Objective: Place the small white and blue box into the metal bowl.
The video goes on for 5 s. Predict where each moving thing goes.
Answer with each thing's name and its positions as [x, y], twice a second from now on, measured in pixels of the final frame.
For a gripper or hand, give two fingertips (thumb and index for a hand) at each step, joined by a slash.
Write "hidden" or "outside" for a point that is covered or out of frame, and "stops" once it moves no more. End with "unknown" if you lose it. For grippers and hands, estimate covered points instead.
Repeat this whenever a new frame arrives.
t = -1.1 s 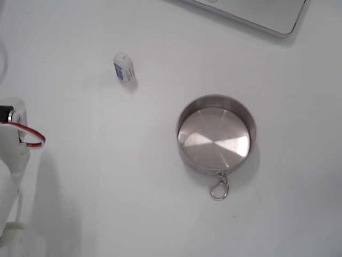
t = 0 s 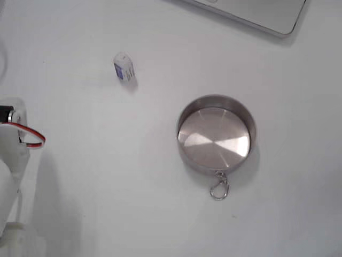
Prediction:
white robot gripper: [12, 100]/[16, 100] [12, 100]/[16, 100] [12, 100]/[16, 100] [22, 89]/[27, 89] [49, 37]/[53, 38] [100, 44]/[105, 45] [105, 70]/[113, 72] [108, 82]/[128, 87] [114, 67]/[148, 75] [109, 59]/[144, 66] [109, 51]/[143, 58]

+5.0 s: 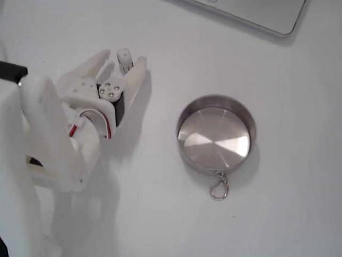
small white and blue box: [126, 64] [126, 64] [127, 65] [169, 79] [200, 115] [210, 147] [211, 153] stops
white robot gripper: [109, 51]/[143, 58] [116, 53]/[142, 58] [122, 55]/[141, 59] [159, 74]/[187, 76] [201, 102]/[219, 112] [180, 77]/[187, 81] outside outside outside [1, 99]/[5, 99] [1, 99]/[5, 99]
human hand: outside outside outside outside outside outside outside [341, 143]/[331, 139] [294, 144]/[280, 142] [236, 144]/[215, 146] outside

